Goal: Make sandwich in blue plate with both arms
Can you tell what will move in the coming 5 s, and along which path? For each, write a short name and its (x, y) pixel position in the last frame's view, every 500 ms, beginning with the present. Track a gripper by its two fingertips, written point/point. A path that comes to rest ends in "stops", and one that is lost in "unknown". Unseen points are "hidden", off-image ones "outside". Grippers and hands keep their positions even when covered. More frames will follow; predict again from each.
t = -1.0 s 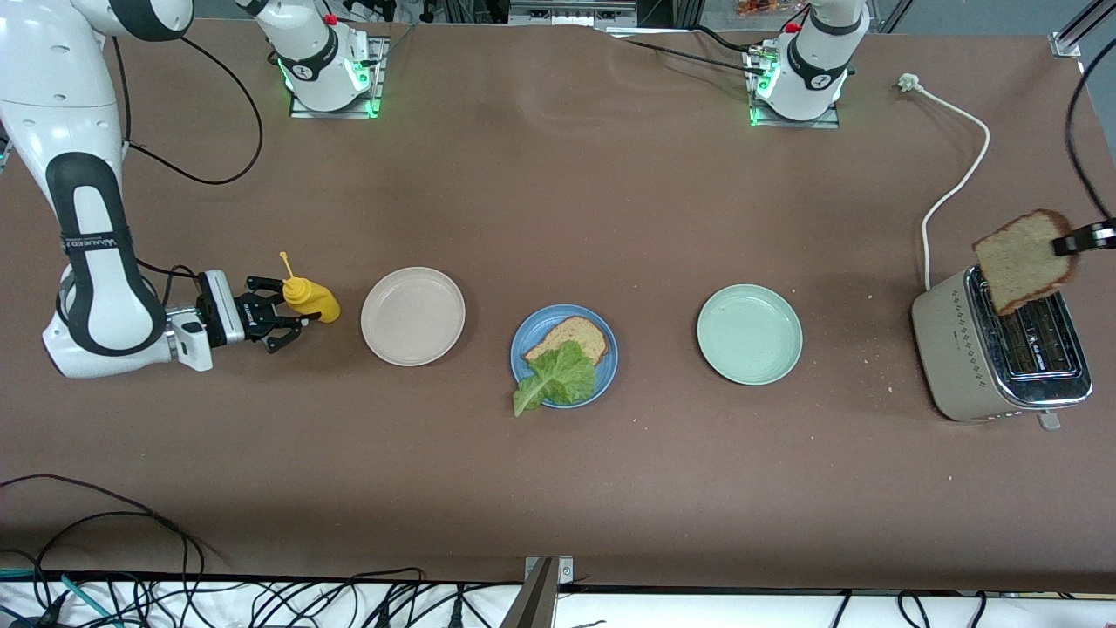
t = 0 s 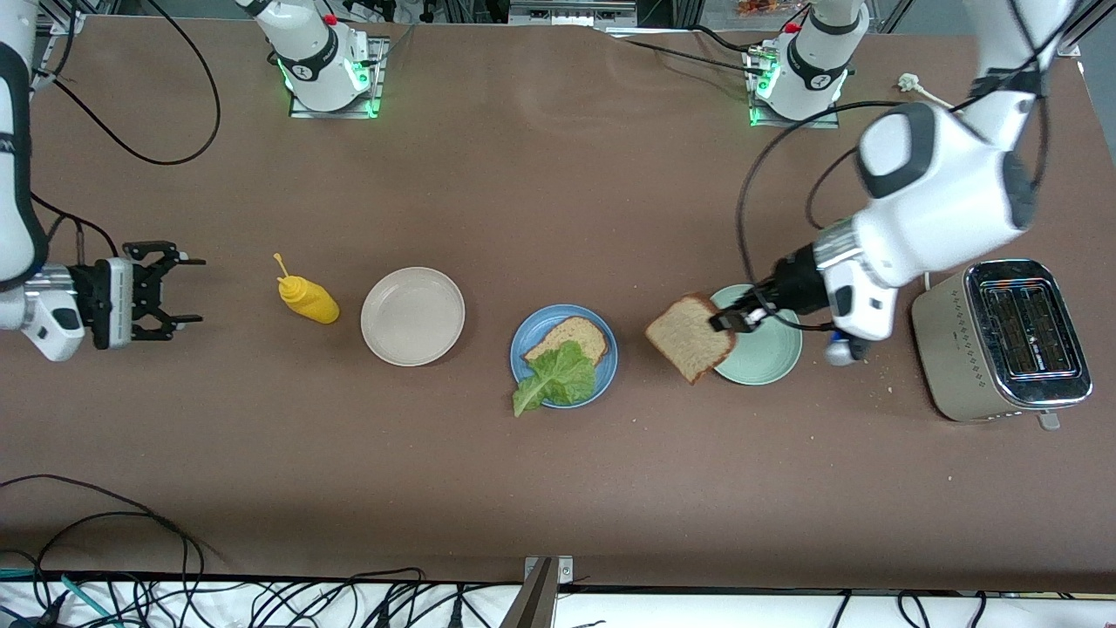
slice of bread: (691, 337) (589, 345) (558, 351) (551, 371) (548, 372) (550, 374) (555, 375) (570, 376) (579, 377) stops
robot's left gripper: (713, 322)/(715, 320) (605, 330)/(608, 328) (568, 337)/(571, 335) (560, 358)/(563, 356) (557, 359)/(560, 357) (560, 361)/(563, 359) (569, 369)/(580, 360) (573, 369)/(605, 350) (571, 332)/(611, 314) (612, 298)/(658, 280) (747, 277)/(800, 259)
robot's right gripper: (203, 316)/(204, 265) (153, 277)/(184, 233) (108, 231)/(168, 213) (84, 222)/(146, 232) (68, 225)/(131, 235) (72, 225)/(135, 234) (76, 225)/(139, 234) stops

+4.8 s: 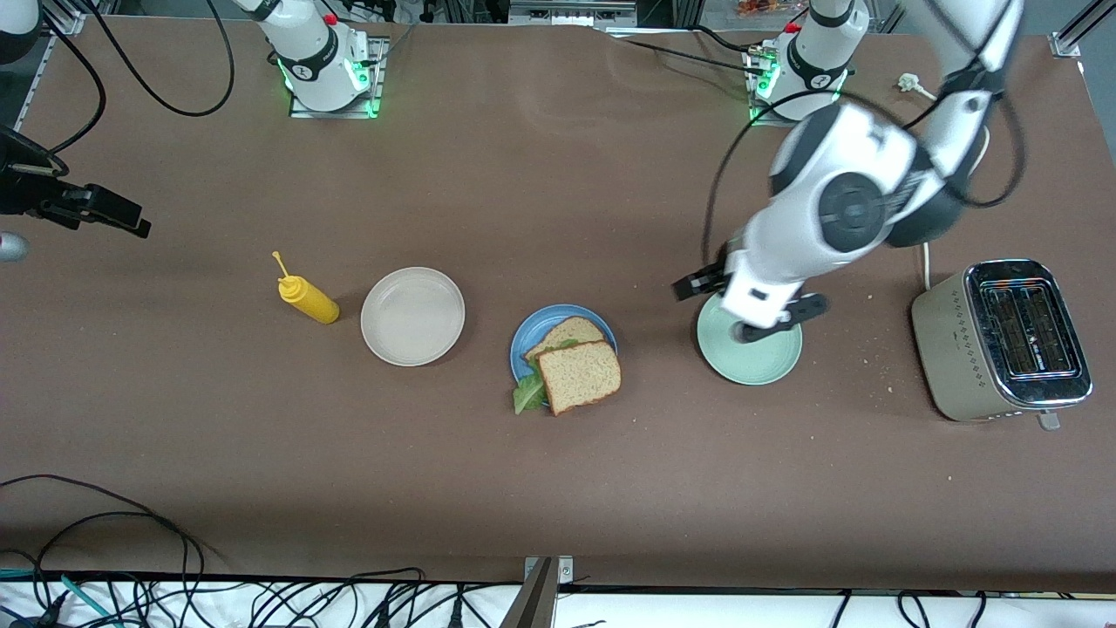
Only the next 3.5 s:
robot's left gripper: (686, 289)/(737, 269) (837, 271)/(898, 254) (913, 267)/(981, 254) (953, 256)/(1016, 244) (957, 254)/(1019, 242) (947, 240)/(1007, 229) stops

